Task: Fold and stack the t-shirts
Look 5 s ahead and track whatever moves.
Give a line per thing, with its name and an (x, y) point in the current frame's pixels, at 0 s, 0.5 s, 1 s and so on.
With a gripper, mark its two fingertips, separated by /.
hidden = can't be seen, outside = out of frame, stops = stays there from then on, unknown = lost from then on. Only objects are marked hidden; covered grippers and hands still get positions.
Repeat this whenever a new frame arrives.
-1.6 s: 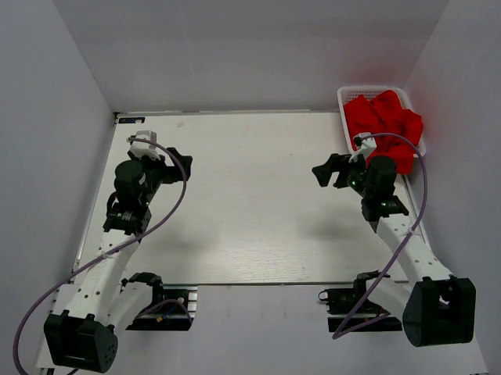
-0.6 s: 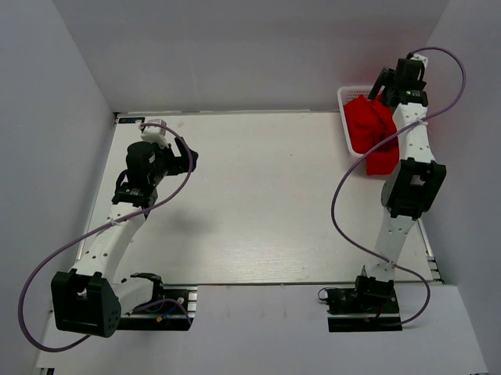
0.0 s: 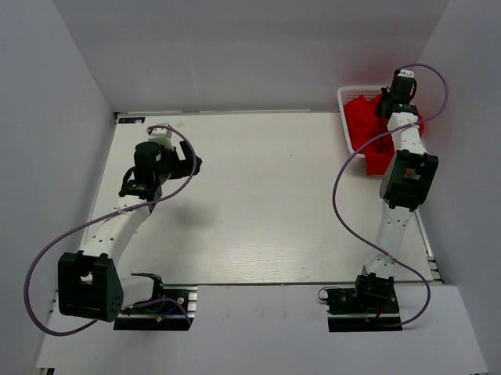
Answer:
red t-shirt: (387, 128) (363, 118) (340, 109) (311, 102) (251, 151) (229, 205) (229, 205) (229, 205) (229, 205) (233, 192) (247, 161)
robot's left gripper: (177, 163)/(201, 160) (177, 160)/(201, 158) (175, 157)/(199, 156) (170, 157)/(195, 155) (159, 172)/(185, 164) (162, 199)/(185, 188) (173, 214)/(196, 204) (186, 242)/(207, 234) (209, 238)/(209, 238) (200, 195)/(200, 195) (159, 118)/(159, 118)
robot's right gripper: (383, 109)/(383, 109) (390, 85)/(390, 85) outside outside (256, 77)/(256, 77) (235, 211)/(243, 196) (249, 184)/(266, 169) (240, 200)/(255, 186) (232, 205)/(244, 194) (258, 172)/(258, 172) (318, 111)/(318, 111)

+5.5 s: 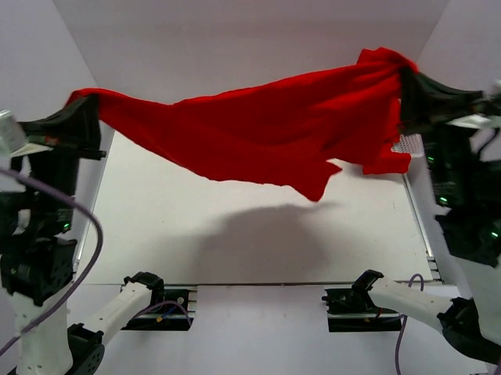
red t-shirt: (262, 129) (231, 175) (232, 212) (240, 213) (240, 213) (239, 212) (238, 206) (240, 192) (241, 187) (241, 185) (240, 183)
robot's left gripper: (93, 90)/(93, 90) (96, 56)/(96, 56) (163, 117)/(187, 113) (165, 142)/(190, 138) (178, 202)/(202, 196) (177, 204)/(201, 197) (175, 195)/(199, 189) (178, 169)/(201, 164) (183, 151)/(205, 149) (180, 156)/(204, 155) (181, 170)/(204, 167)
robot's right gripper: (405, 64)/(405, 64) (377, 85)/(377, 85) (298, 156)/(322, 151) (293, 160)/(316, 156) (292, 199)/(313, 197) (300, 197)/(307, 198) (311, 196)/(311, 196) (335, 197)/(335, 197) (345, 205)/(360, 210) (311, 176)/(333, 178) (293, 156)/(313, 156)

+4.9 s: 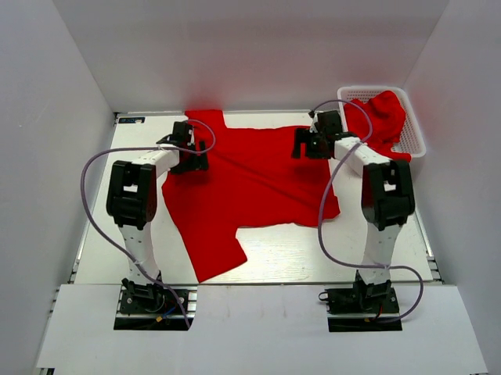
red t-shirt: (241, 184) (237, 179) (235, 173) (235, 173) (235, 173) (235, 173) (235, 173) (236, 174) (238, 175) stops
robot's left gripper: (181, 172)/(204, 169) (175, 157)/(197, 153) (178, 149)/(200, 146) (167, 203)/(190, 192) (164, 248)/(186, 231) (170, 249)/(180, 241) (180, 239)/(180, 239) (182, 240)/(182, 240) (185, 240)/(185, 240) (181, 251)/(181, 251) (188, 241)/(188, 241)
robot's right gripper: (293, 155)/(313, 155) (296, 144)/(316, 146) (298, 138)/(317, 137) (300, 166)/(322, 166) (304, 176)/(325, 179) (305, 180)/(326, 185) (311, 204)/(332, 210) (306, 216)/(325, 223) (316, 219)/(316, 219) (326, 243)/(326, 243) (326, 234)/(326, 234)

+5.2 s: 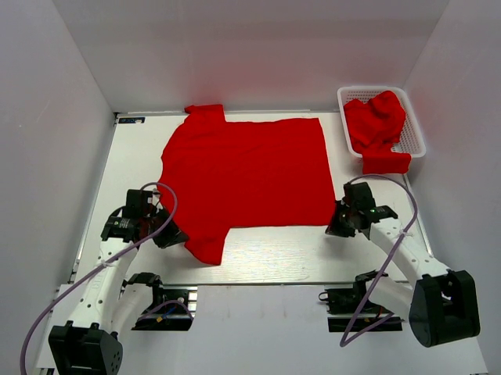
red t-shirt: (240, 179) (240, 179) (240, 179) (241, 182) (243, 179) (245, 169) (247, 162) (246, 158) stops
robot's left gripper: (188, 238)/(188, 238) (188, 237)/(188, 237) (187, 237)/(187, 237) (186, 248)/(186, 248) (189, 235)/(189, 235) (190, 178)/(190, 178) (188, 155)/(188, 155) (192, 134)/(192, 134) (190, 131)/(197, 129) (180, 138)/(201, 129) (189, 183)/(209, 173)
robot's right gripper: (327, 231)/(327, 231) (317, 219)/(340, 227) (323, 214)/(328, 216) (330, 224)/(330, 224) (328, 226)/(328, 226) (327, 190)/(327, 190) (334, 172)/(334, 172) (331, 163)/(331, 163) (322, 150)/(334, 153) (312, 152)/(333, 157) (307, 170)/(328, 175)

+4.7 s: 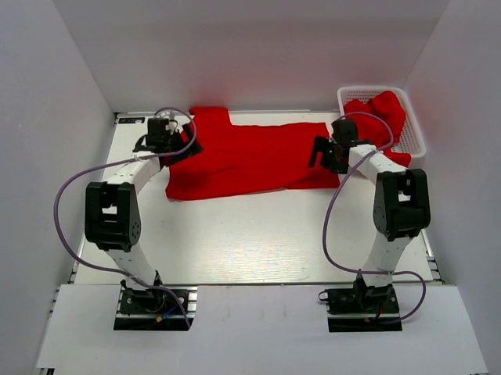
red t-shirt: (246, 157) (246, 157) (249, 186) (250, 191) (250, 194) (246, 197) (235, 203) stops
robot's left gripper: (182, 158)/(203, 149) (188, 185)/(207, 176) (169, 222)/(190, 209) (165, 220)/(187, 207) (184, 186)/(204, 175) (174, 201)/(195, 189) (157, 193)/(180, 181) (165, 135)/(187, 126) (170, 142)/(191, 136) (170, 141)/(190, 138) (183, 139)/(183, 139)
robot's right gripper: (310, 165)/(331, 170) (309, 170)/(329, 176) (319, 201)/(339, 209) (321, 211)/(343, 217) (318, 186)/(339, 193) (316, 173)/(337, 181) (306, 162)/(326, 167) (299, 139)/(321, 141) (299, 143)/(320, 145) stops

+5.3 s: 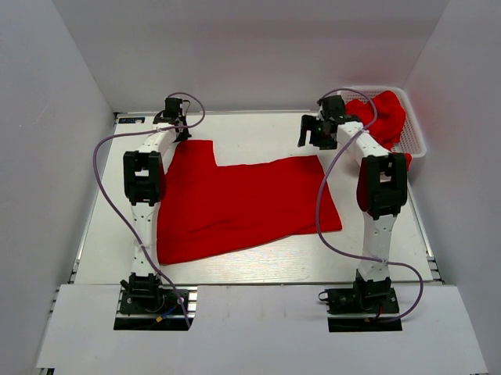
red t-shirt: (235, 203) (235, 203) (235, 203) (235, 203) (236, 204) (239, 206) (246, 214) (248, 218) (246, 220) stops
robot's left gripper: (184, 139)/(184, 139) (185, 140)/(185, 140) (186, 141)/(186, 141) (186, 141)/(186, 141) (185, 149)/(185, 149) (184, 168)/(184, 168) (183, 193)/(183, 193) (185, 225)/(185, 225) (189, 239)/(189, 239) (178, 250)/(198, 236) (179, 229)/(200, 215)
robot's right gripper: (300, 144)/(321, 147) (302, 152)/(322, 156) (302, 154)/(322, 157) (312, 157)/(312, 157) (315, 155)/(315, 155) (313, 153)/(313, 153) (318, 154)/(318, 154) (319, 159)/(319, 159) (322, 166)/(322, 166) (321, 185)/(343, 191) (306, 172)/(328, 174)

